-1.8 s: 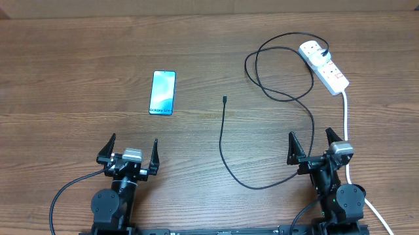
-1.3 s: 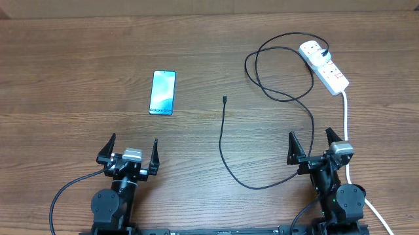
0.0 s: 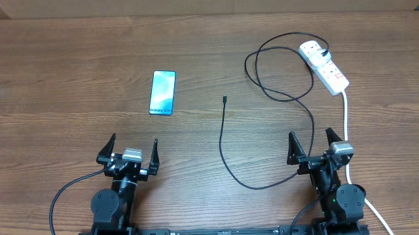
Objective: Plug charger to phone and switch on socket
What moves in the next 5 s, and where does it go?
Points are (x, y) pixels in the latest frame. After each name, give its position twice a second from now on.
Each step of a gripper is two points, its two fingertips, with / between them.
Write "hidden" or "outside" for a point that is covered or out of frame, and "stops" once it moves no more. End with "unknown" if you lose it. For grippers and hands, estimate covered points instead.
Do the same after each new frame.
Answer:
robot's left gripper: (116, 135)/(152, 141) (116, 135)/(152, 141) (116, 135)/(152, 140) (108, 121)/(147, 127) (108, 75)/(149, 86) (130, 38)/(165, 49) (148, 49)/(175, 52) (161, 62)/(191, 63) (154, 80)/(184, 80) (146, 91)/(174, 91) (151, 89)/(178, 89)
robot's right gripper: (293, 134)/(327, 129) (293, 133)/(327, 129) (293, 133)/(327, 129) (301, 130)/(337, 126) (303, 104)/(342, 101) (291, 86)/(328, 84) (276, 85)/(308, 83) (272, 89)/(303, 87) stops

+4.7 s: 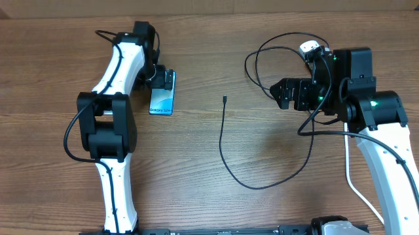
blue Galaxy smartphone: (162, 93) (166, 95) (166, 95) (166, 95) (166, 94) (166, 93) (166, 91) (166, 92) (166, 92) (172, 89) (190, 84)
robot's left gripper: (141, 89)/(169, 88) (155, 89)/(182, 90) (152, 93)/(179, 97) (156, 92)/(175, 96) (155, 92)/(176, 94) (155, 91)/(176, 92) (157, 91)/(175, 91) (156, 95)/(174, 95) (156, 93)/(174, 93) (163, 92)/(181, 86) (185, 91)/(196, 75)

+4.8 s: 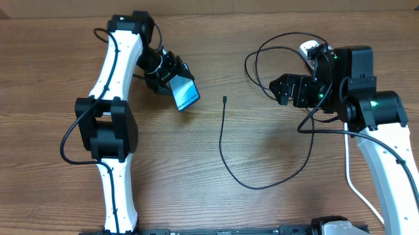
blue Galaxy smartphone: (183, 87) (200, 79) (202, 80) (204, 81) (204, 82) (206, 83) (210, 85) (210, 90) (225, 81) (244, 51) (243, 43)
robot's left gripper: (176, 92)/(190, 80) (197, 85)/(203, 64) (198, 84)/(204, 63) (198, 89)/(207, 71) (200, 92)/(209, 74) (203, 92)/(212, 74) (208, 94)/(218, 76) (212, 86)/(216, 79) (214, 81)/(215, 80) (222, 65)/(226, 54) (226, 52)/(227, 43)
robot's right gripper: (272, 86)/(303, 87) (273, 84)/(303, 87) (268, 78)/(295, 80) (224, 78)/(245, 83) (219, 79)/(240, 85) (208, 86)/(224, 91) (211, 87)/(217, 89) (215, 90)/(215, 90) (225, 84)/(225, 84) (252, 50)/(253, 50) (248, 43)/(248, 43)

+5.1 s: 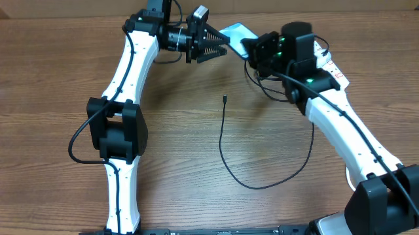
blue Galaxy smartphone: (242, 42) (236, 36) (233, 31) (233, 25) (233, 23) (234, 22) (238, 18) (233, 18) (197, 32) (169, 41) (165, 42)
robot's left gripper: (226, 49)/(228, 40) (227, 35)/(228, 29) (229, 30)/(230, 26) (238, 20)/(238, 16) (238, 17)/(238, 17) (240, 16)/(240, 16) (242, 14)/(242, 13) (233, 9)/(233, 9) (193, 21)/(193, 21) (167, 41)/(167, 41) (162, 36)/(162, 36)
robot's right gripper: (243, 44)/(243, 44) (234, 39)/(234, 39) (230, 39)/(230, 39) (230, 31)/(230, 31) (230, 30)/(230, 30) (232, 29)/(232, 29) (219, 32)/(221, 40) (209, 33)/(217, 45) (215, 66)/(232, 73) (220, 93)/(238, 94) (222, 102)/(232, 102)

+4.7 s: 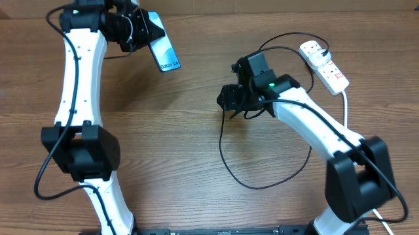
blue Galaxy smartphone: (162, 42) (167, 42) (172, 42) (171, 48) stops
robot's left gripper: (160, 34)/(160, 34) (164, 34)/(164, 33) (174, 34)/(174, 34) (173, 43)/(173, 43) (173, 42)/(173, 42) (173, 42)/(173, 42) (173, 42)/(173, 42) (173, 42)/(173, 42) (173, 42)/(173, 42) (173, 42)/(173, 42) (176, 38)/(176, 38)
robot's right gripper: (221, 102)/(235, 102) (223, 102)/(230, 102) (224, 101)/(230, 100) (224, 100)/(229, 99) (228, 107)/(228, 107) (227, 107)/(234, 107) (229, 111)/(237, 111) (233, 111)/(248, 113) (235, 113)/(244, 115) (237, 111)/(238, 111) (216, 111)/(216, 111)

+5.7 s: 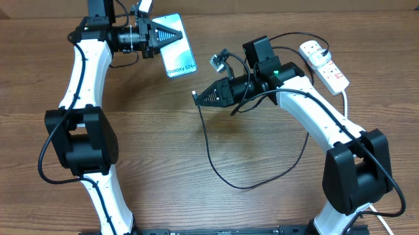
blue Galaxy smartphone: (174, 45) (177, 46) (179, 47) (180, 47) (182, 47) stops
robot's left gripper: (181, 36)/(181, 36) (187, 38)/(187, 38) (187, 37)/(187, 37) (187, 37)/(187, 37) (187, 38)/(187, 38) (190, 38)/(190, 38) stops
robot's right gripper: (198, 102)/(198, 102) (194, 92)/(194, 92) (193, 89)/(193, 89) (193, 88)/(193, 88) (193, 88)/(193, 88) (193, 88)/(193, 88) (194, 88)/(194, 88) (196, 87)/(196, 87) (196, 86)/(196, 86) (195, 84)/(195, 84) (194, 82)/(195, 83)

